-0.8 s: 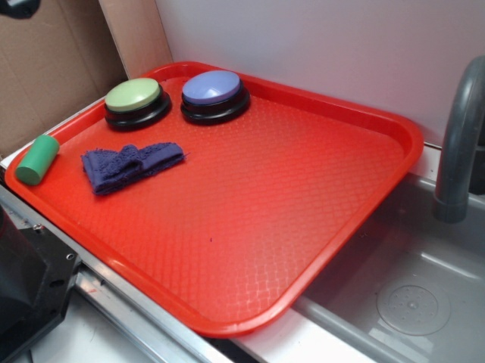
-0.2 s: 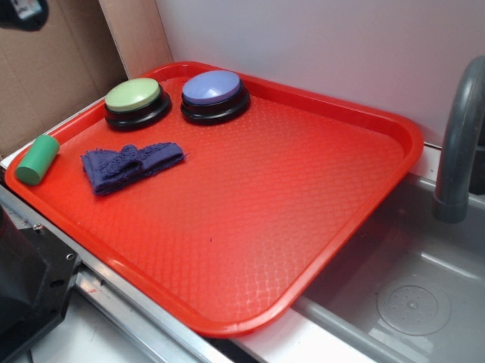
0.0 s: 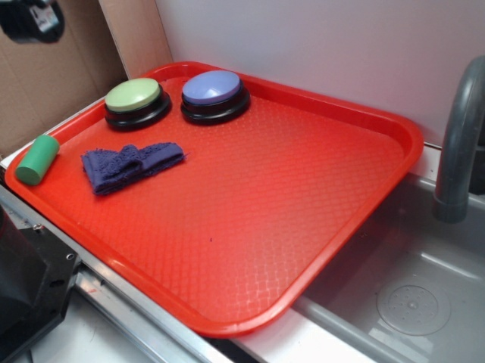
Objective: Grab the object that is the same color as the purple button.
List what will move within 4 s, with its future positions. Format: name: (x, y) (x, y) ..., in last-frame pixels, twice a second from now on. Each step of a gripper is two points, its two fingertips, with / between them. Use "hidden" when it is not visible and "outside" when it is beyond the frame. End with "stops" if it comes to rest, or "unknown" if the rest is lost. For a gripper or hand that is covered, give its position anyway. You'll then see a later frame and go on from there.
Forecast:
dark purple cloth: (129, 166) (129, 166) (128, 167) (128, 167) (127, 168) (125, 168) (117, 164) (116, 146) (126, 122)
robot's right gripper: outside/(47, 42) (28, 93)/(92, 87) (65, 128)/(121, 127) (96, 153)/(147, 157) (109, 170)/(153, 174) (113, 173)/(144, 174) (108, 169)/(136, 170) (95, 155)/(125, 155) (112, 128)/(143, 129)

